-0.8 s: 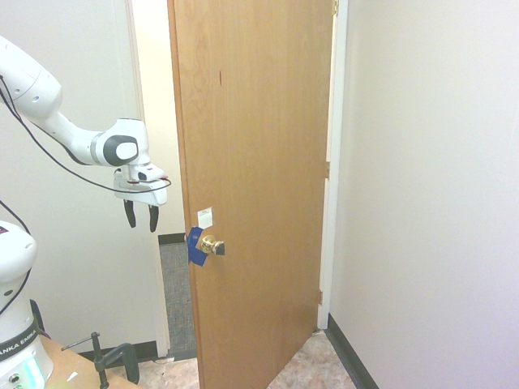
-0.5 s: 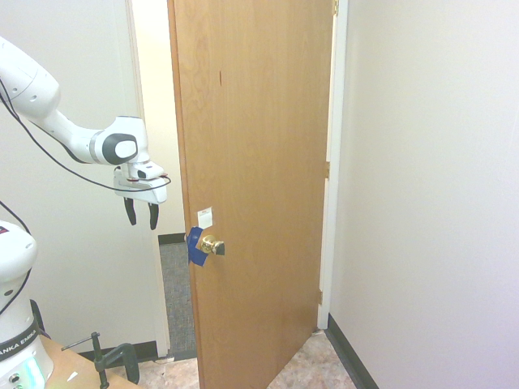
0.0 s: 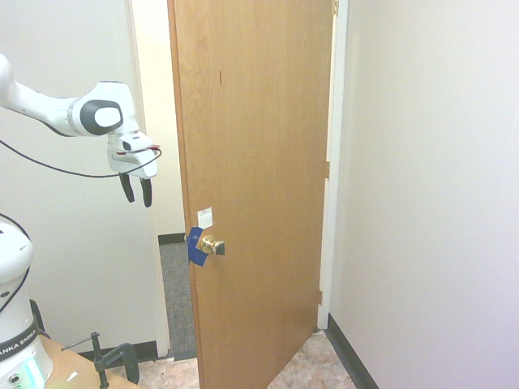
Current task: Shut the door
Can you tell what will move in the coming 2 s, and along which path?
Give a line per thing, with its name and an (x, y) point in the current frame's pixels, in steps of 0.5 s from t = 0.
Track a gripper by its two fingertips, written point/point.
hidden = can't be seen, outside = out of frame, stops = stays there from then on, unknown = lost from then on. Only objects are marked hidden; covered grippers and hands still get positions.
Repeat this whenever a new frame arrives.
wooden door: (253, 182) (253, 182) (251, 180) (242, 175) (237, 172)
robot gripper: (131, 201)/(148, 206) (159, 207)/(172, 216) (178, 210)/(189, 221) (162, 197)/(176, 205) (152, 190)/(169, 196)

